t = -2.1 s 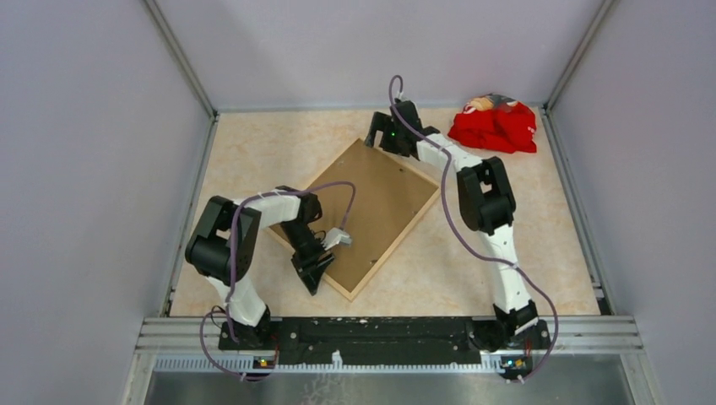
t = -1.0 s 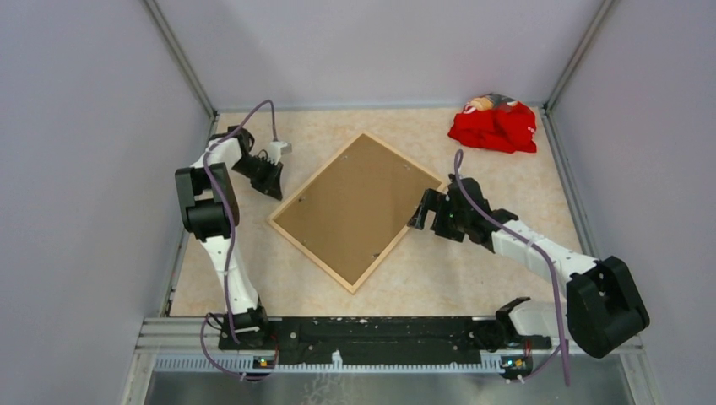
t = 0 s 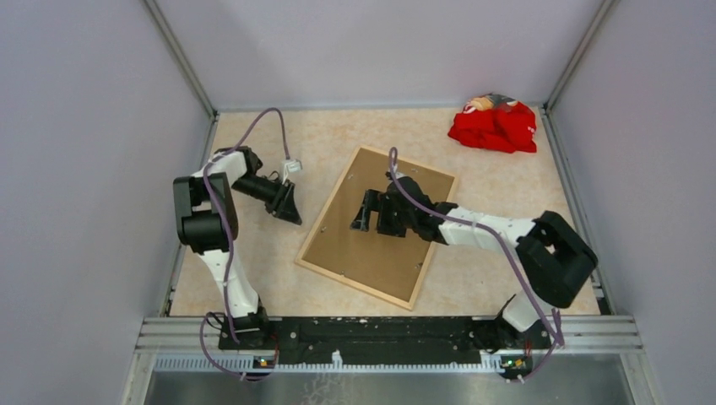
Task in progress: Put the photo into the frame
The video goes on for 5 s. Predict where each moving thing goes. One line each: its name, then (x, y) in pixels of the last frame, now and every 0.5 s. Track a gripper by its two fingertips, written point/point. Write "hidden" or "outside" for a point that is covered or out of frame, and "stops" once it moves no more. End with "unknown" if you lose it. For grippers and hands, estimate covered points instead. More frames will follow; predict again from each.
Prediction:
robot's left gripper: (299, 220)/(302, 223) (309, 227)/(310, 228) (310, 232)/(311, 232) stops
robot's right gripper: (352, 226)/(377, 230) (320, 227)/(343, 232) (307, 225)/(327, 231) (304, 227)/(324, 233) (303, 226)/(322, 232) (300, 225)/(319, 231) (299, 224)/(318, 229) (308, 226)/(328, 231) (301, 225)/(322, 230) stops

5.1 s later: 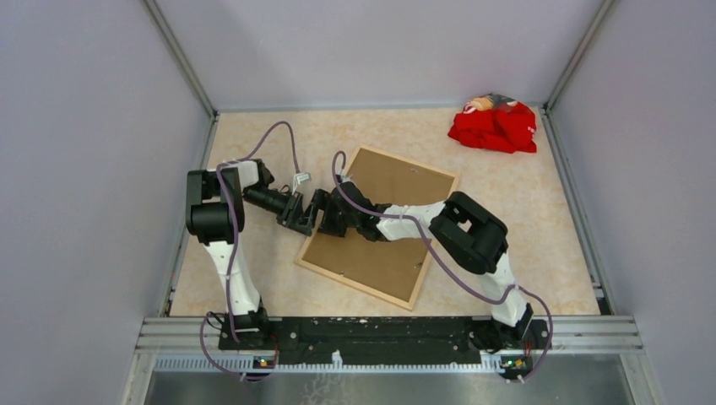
robot's left gripper: (311, 233)/(312, 234) (310, 234)/(311, 234) (305, 238)/(306, 239) (317, 256)/(318, 258) (317, 243)/(319, 247) (331, 209)/(333, 209) stops
robot's right gripper: (299, 222)/(319, 229) (303, 223)/(323, 226) (414, 186)/(437, 197) (431, 203)/(454, 218) (434, 189)/(459, 203) (372, 179)/(394, 187) (337, 183)/(355, 191) (330, 186)/(347, 195) stops

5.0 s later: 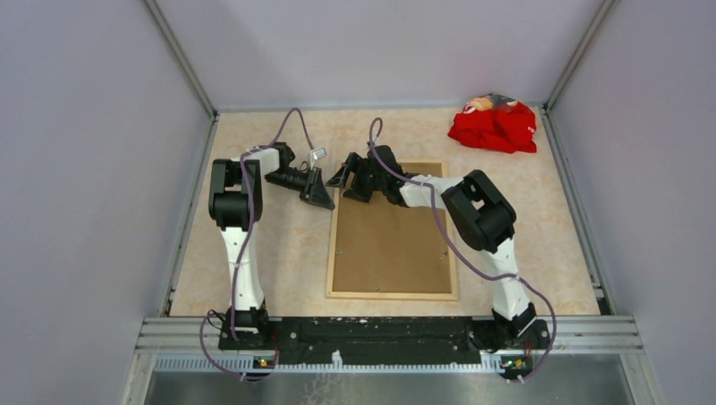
wooden picture frame: (393, 227) (393, 227) (393, 227) (392, 227) (388, 224) (377, 218) (375, 216) (375, 218) (383, 227) stops
robot's left gripper: (334, 207)/(335, 207) (334, 207)/(335, 207) (333, 208)/(334, 207) (325, 228)/(327, 229) (330, 246)/(332, 249) (332, 267)/(335, 270) (315, 204)/(319, 211) (296, 183)/(299, 184) (301, 220)/(302, 220) (301, 215)/(304, 216) (311, 217)/(313, 217)
robot's right gripper: (327, 185)/(342, 194) (326, 182)/(341, 193) (327, 181)/(345, 193) (419, 158)/(441, 174) (417, 172)/(440, 186) (357, 150)/(382, 157) (411, 170)/(437, 183) (427, 230)/(452, 245) (435, 213)/(460, 229) (417, 182)/(442, 193) (340, 199)/(362, 206)

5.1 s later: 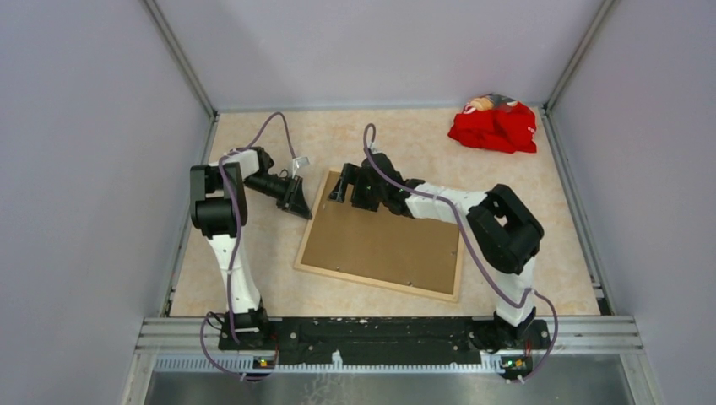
robot's left gripper: (311, 217)/(312, 217) (312, 217)/(312, 217) (312, 217)/(313, 217) (313, 217)/(313, 217) (312, 217)/(313, 217) (312, 217)/(313, 217) (312, 217)/(313, 217) (307, 217)/(309, 217) (292, 203)/(302, 213) (289, 206)/(299, 224) (291, 226)/(293, 260)
robot's right gripper: (329, 198)/(351, 204) (314, 204)/(334, 210) (309, 203)/(328, 210) (306, 202)/(325, 210) (306, 202)/(324, 209) (305, 199)/(323, 208) (304, 198)/(323, 207) (331, 223)/(351, 219) (368, 290)/(380, 274) (374, 285)/(378, 278) (352, 255)/(353, 254)

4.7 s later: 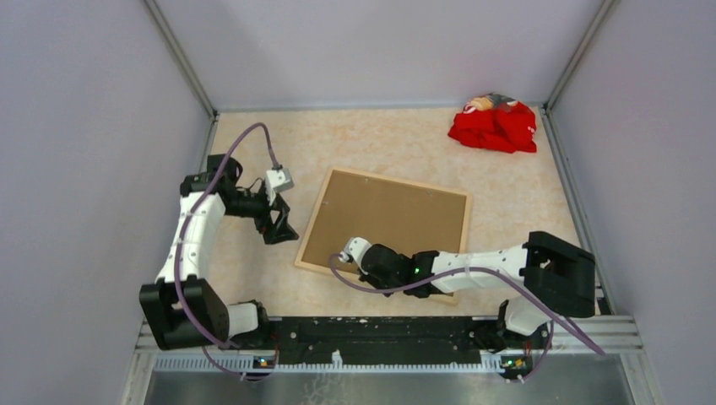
wooden picture frame: (388, 232) (372, 227) (367, 226) (367, 224) (365, 219) (363, 214) (360, 209) (362, 185) (383, 154) (416, 133) (423, 147)
robot's left gripper: (290, 211)/(298, 236) (291, 221)/(292, 256) (295, 219)/(292, 238) (298, 222)/(298, 223) (299, 211)/(299, 215) (299, 209)/(298, 214) (299, 208)/(298, 213) (292, 177)/(301, 212) (263, 130)/(287, 157) (270, 143)/(292, 166) (275, 152)/(296, 172)
robot's right gripper: (375, 279)/(376, 278) (343, 247)/(344, 246) (337, 247)/(337, 246) (340, 242)/(341, 241) (351, 243)/(368, 215) (364, 247)/(374, 221) (372, 232)/(374, 226) (360, 211)/(363, 205) (393, 150)/(399, 147) (417, 117)/(422, 117) (439, 114)/(444, 115)

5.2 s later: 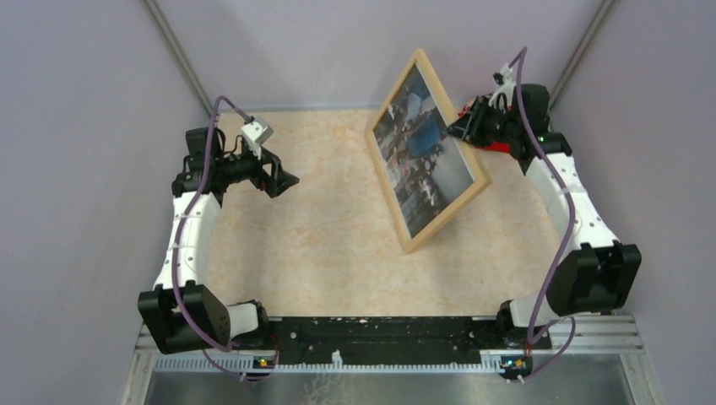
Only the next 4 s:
wooden picture frame: (426, 152) (390, 206) (370, 216) stops
robot's left gripper: (279, 159)/(298, 178) (281, 174)/(299, 192) (283, 188)/(300, 205) (281, 200)/(298, 216) (271, 196)/(292, 207) (270, 206)/(293, 212) (271, 194)/(295, 201) stops
robot's right gripper: (444, 134)/(448, 135) (431, 216)/(435, 218) (413, 227)/(416, 229) (407, 218)/(423, 229) (449, 203)/(477, 212) (498, 208)/(530, 220) (492, 201)/(525, 210) (490, 188)/(523, 196) (490, 189)/(523, 197)

